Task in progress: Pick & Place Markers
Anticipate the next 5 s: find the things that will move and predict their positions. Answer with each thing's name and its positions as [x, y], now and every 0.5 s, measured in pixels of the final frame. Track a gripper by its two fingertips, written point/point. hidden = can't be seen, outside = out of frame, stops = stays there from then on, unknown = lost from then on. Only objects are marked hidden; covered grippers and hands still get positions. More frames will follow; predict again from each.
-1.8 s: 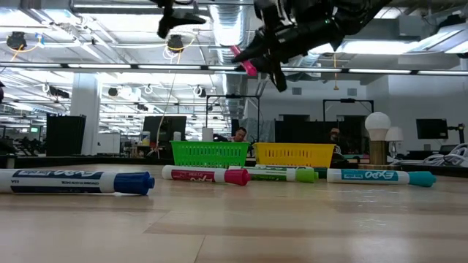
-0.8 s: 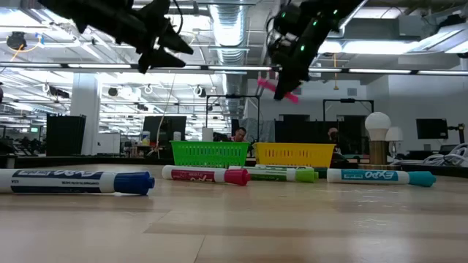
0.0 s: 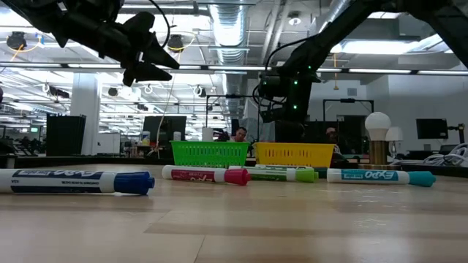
teal marker: [380, 177] [380, 177] [380, 177] [380, 177] [380, 177] [380, 177] [380, 177] [380, 177] [380, 177] [377, 177] [373, 161]
robot's left gripper: [173, 78]/[179, 68] [173, 78]/[179, 68] [173, 78]/[179, 68] [173, 78]/[179, 68] [174, 77]/[179, 67] [176, 74]/[180, 61] [177, 63]/[178, 47] stops
robot's right gripper: [287, 160]/[288, 159] [286, 160]/[287, 159] [285, 160]/[286, 159] [278, 135]/[281, 135] [284, 63]/[285, 69] outside/[326, 6] [368, 37]/[358, 49] [378, 122]/[367, 125] [373, 154]/[362, 156] [377, 197]/[366, 193] [370, 183]/[366, 182]

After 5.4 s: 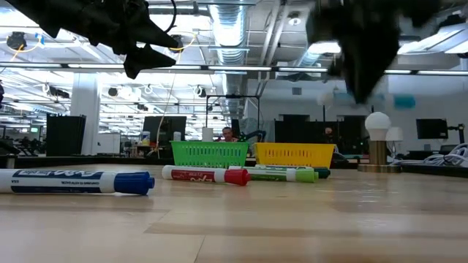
teal marker: [367, 100] [309, 18] [286, 61] [284, 117] [287, 132] hidden hidden hidden hidden hidden hidden
robot's right gripper: [361, 109]/[357, 111] [304, 20]/[302, 25] [272, 60]/[272, 61] [273, 117]/[273, 118] [286, 139]/[286, 140] [282, 150]/[282, 150] [287, 171]/[286, 171] [287, 165]/[285, 165] [283, 128]/[282, 130] [286, 53]/[282, 63] [273, 31]/[270, 48]

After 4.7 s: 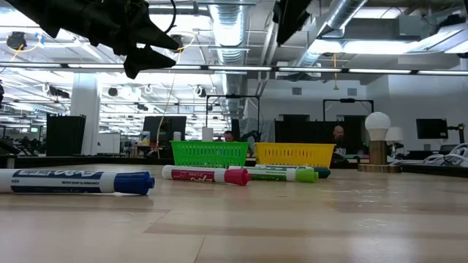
light green marker: [273, 175] [273, 175] [273, 175] [273, 175] [273, 174] [274, 173] [280, 149] [288, 56] [292, 44] [284, 93] [286, 123]
robot's right gripper: [288, 30]/[282, 45] [260, 50]/[260, 65] [262, 134]/[263, 137] [264, 167]/[264, 166] [268, 182]/[269, 180] [267, 182]/[268, 181] [274, 165]/[274, 165] [288, 48]/[287, 54] [287, 45]/[287, 48] [277, 100]/[278, 102] [285, 132]/[285, 133]

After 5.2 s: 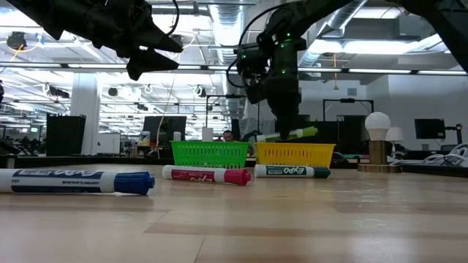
light green marker: [287, 135] [289, 138] [287, 148] [287, 148] [287, 148] hidden hidden hidden hidden hidden hidden
robot's right gripper: [284, 138]/[284, 139] [286, 142]/[287, 143] [283, 153]/[283, 154] [281, 153]/[282, 154] [282, 153]/[283, 154] [282, 153]/[284, 154] [286, 99]/[287, 102] [284, 87]/[278, 92] [283, 167]/[279, 166] [275, 177]/[272, 176] [268, 178]/[267, 177]

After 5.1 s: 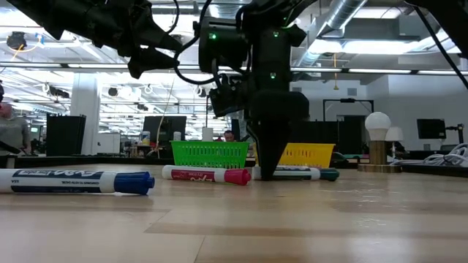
dark green marker: [295, 173] [298, 131] [310, 12] [286, 58] [287, 95] [293, 132] hidden hidden hidden hidden hidden
robot's left gripper: [181, 65]/[182, 50] [181, 64]/[182, 49] [181, 64]/[182, 48] [182, 62]/[183, 47] [182, 61]/[183, 46] [183, 64]/[185, 50] [183, 65]/[185, 51] [183, 65]/[185, 51] [183, 65]/[185, 51] [185, 62]/[186, 46] [190, 33]/[190, 13]
robot's right gripper: [268, 178]/[267, 177] [267, 134]/[265, 136] outside/[276, 1] [259, 51]/[259, 54] [263, 82]/[264, 83] [270, 134]/[270, 134] [272, 160]/[272, 160] [264, 158]/[264, 157] [268, 150]/[268, 150] [278, 62]/[276, 69] outside/[332, 12]

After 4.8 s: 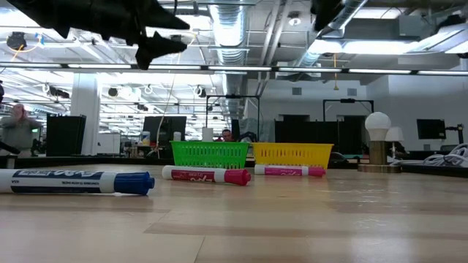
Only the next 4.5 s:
robot's left gripper: [188, 49]/[189, 31] [191, 10]/outside [217, 17]/outside [215, 80]/[210, 64] [199, 143]/[194, 139] [187, 160]/[178, 161] [183, 179]/[173, 184] [184, 179]/[175, 185] [189, 178]/[180, 184] [188, 179]/[183, 183]
robot's right gripper: [322, 19]/[315, 33] outside outside [393, 5]/[384, 23] [393, 10]/[384, 28] stops

